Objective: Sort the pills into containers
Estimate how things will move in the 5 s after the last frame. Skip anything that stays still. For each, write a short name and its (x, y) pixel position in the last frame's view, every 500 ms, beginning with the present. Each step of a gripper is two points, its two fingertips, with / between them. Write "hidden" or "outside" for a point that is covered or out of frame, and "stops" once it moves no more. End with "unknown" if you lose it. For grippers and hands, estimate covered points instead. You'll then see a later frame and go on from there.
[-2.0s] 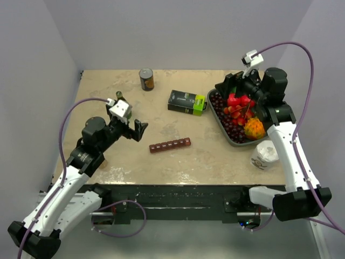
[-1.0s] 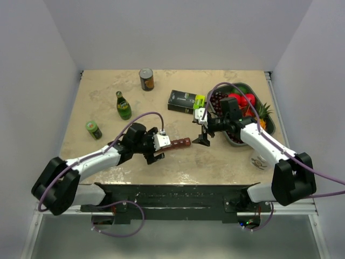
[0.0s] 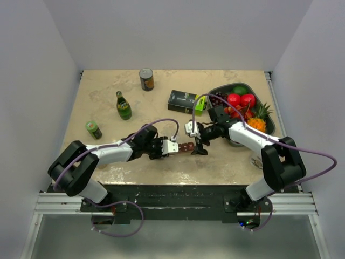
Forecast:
robot's right gripper: (191, 154)/(188, 136) (189, 158)/(186, 141) (188, 158)/(185, 146) (187, 157)/(184, 143) (187, 154)/(183, 139) (188, 154)/(184, 139) (187, 155)/(184, 143) (187, 156)/(184, 144) (187, 155)/(184, 144) (187, 154)/(184, 146) (183, 153)/(181, 146)

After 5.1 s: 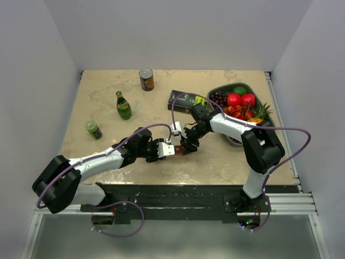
clear bottle of yellow pills: (100, 160) (100, 160) (100, 160) (100, 160) hidden hidden (100, 160) (100, 160) (103, 158) (122, 146) (144, 139)
robot's left gripper: (162, 148)/(162, 157) (162, 149)/(163, 157) (163, 150)/(163, 158) (163, 151)/(163, 159) (165, 145)/(166, 156) (152, 125)/(165, 139) (109, 154)/(128, 145) (90, 161)/(104, 146) (95, 155)/(101, 149) (111, 143)/(119, 140) (138, 131)/(146, 132)
robot's right gripper: (183, 154)/(181, 147) (183, 152)/(182, 142) (185, 143)/(186, 133) (184, 144)/(186, 133) (193, 129)/(198, 114) (192, 130)/(197, 115) stops

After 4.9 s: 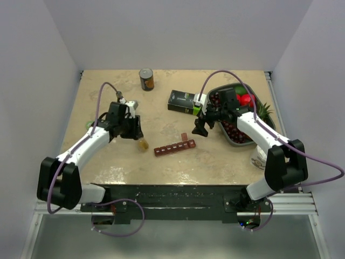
clear bottle of yellow pills: (142, 144) (146, 138) (146, 138) hidden hidden hidden (146, 139) hidden (149, 140) (154, 130) (159, 135)
robot's left gripper: (135, 135)/(142, 136) (142, 130)/(149, 132) (137, 123)/(152, 128) (131, 121)/(148, 126) (119, 123)/(138, 126) (99, 122)/(120, 121) (86, 125)/(108, 120) (84, 126)/(106, 120) (84, 126)/(106, 120) (101, 120)/(122, 120) (141, 128)/(153, 143)
robot's right gripper: (192, 132)/(197, 116) (191, 134)/(195, 118) (191, 138)/(193, 121) (184, 145)/(184, 127) (165, 139)/(165, 120) (141, 144)/(143, 125) (139, 144)/(144, 126) (141, 144)/(146, 129) (144, 139)/(146, 132) (150, 130)/(153, 123) (160, 129)/(162, 124)

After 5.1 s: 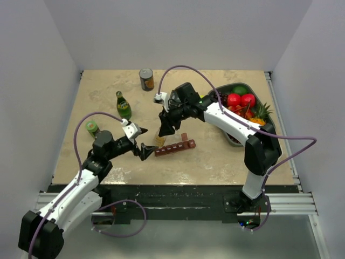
clear bottle of yellow pills: (161, 139) (157, 139) (158, 139) (158, 139) (163, 145) (162, 145) (160, 141) (159, 142) (160, 146) stops
small round bottle cap: hidden hidden hidden hidden (171, 143) (169, 141) (165, 136) (164, 137) (164, 141) stops
robot's left gripper: (148, 131)/(158, 146) (156, 131)/(164, 143) (156, 131)/(163, 142) (157, 134)/(162, 143) (164, 143)/(166, 154) (160, 143)/(164, 153) (159, 138)/(164, 147) (159, 137)/(164, 147) (165, 153)/(166, 163) (161, 145)/(164, 155) (159, 142)/(164, 152)
robot's right gripper: (160, 134)/(162, 129) (157, 136)/(158, 130) (157, 135)/(159, 130) (158, 135)/(159, 129) (169, 148)/(167, 140) (170, 135)/(171, 121) (164, 135)/(170, 127) (162, 138)/(164, 135) (164, 157)/(160, 149) (167, 140)/(169, 124) (157, 144)/(163, 131)

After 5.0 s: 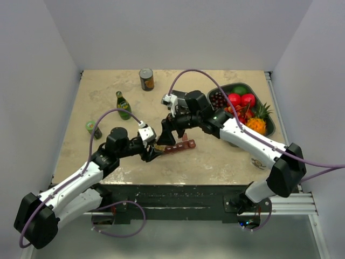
clear bottle of yellow pills: (160, 147) (160, 147) (161, 155) (162, 151) (161, 148) (162, 150) (162, 154) (162, 150) stops
small round bottle cap: (162, 142) hidden (165, 151) (165, 148) (164, 142) hidden (166, 149) (165, 146) (163, 143) hidden (165, 146)
robot's left gripper: (159, 142)/(164, 152) (158, 142)/(163, 152) (165, 156)/(165, 167) (162, 151)/(165, 161) (162, 146)/(166, 155) (162, 147)/(166, 156) (164, 154)/(166, 163) (162, 149)/(165, 158) (161, 147)/(165, 156) (161, 147)/(165, 156) (164, 155)/(166, 164)
robot's right gripper: (157, 143)/(164, 130) (158, 142)/(160, 137) (167, 159)/(162, 151) (171, 148)/(169, 130) (159, 146)/(166, 134) (162, 147)/(162, 141) (172, 164)/(161, 147) (168, 154)/(169, 138) (159, 149)/(164, 138) (160, 146)/(163, 140) (167, 156)/(163, 149)

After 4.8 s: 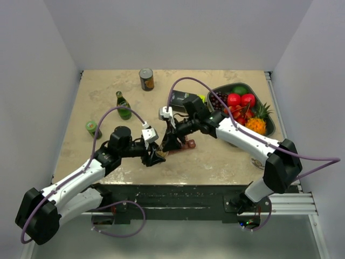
clear bottle of yellow pills: (162, 151) (162, 151) (162, 152) (162, 151) (162, 152) (161, 154) (161, 153) (161, 153) (162, 153) (162, 152) (158, 145)
small round bottle cap: (164, 145) (165, 146) (165, 147) hidden (164, 147) (164, 148) (164, 147) (165, 145) (169, 140) (180, 138) (228, 173)
robot's left gripper: (162, 150)/(165, 159) (164, 155)/(166, 165) (163, 151)/(166, 160) (162, 150)/(165, 159) (162, 150)/(165, 159) (162, 152)/(165, 162) (163, 151)/(165, 161) (164, 152)/(166, 162) (164, 153)/(166, 163) (163, 150)/(165, 160) (160, 141)/(164, 151)
robot's right gripper: (163, 150)/(162, 143) (172, 165)/(163, 148) (166, 155)/(166, 139) (161, 151)/(164, 140) (161, 149)/(163, 142) (162, 152)/(160, 145) (166, 159)/(161, 144) (165, 154)/(163, 146) (168, 151)/(163, 144) (180, 144)/(178, 136) (198, 149)/(199, 139)

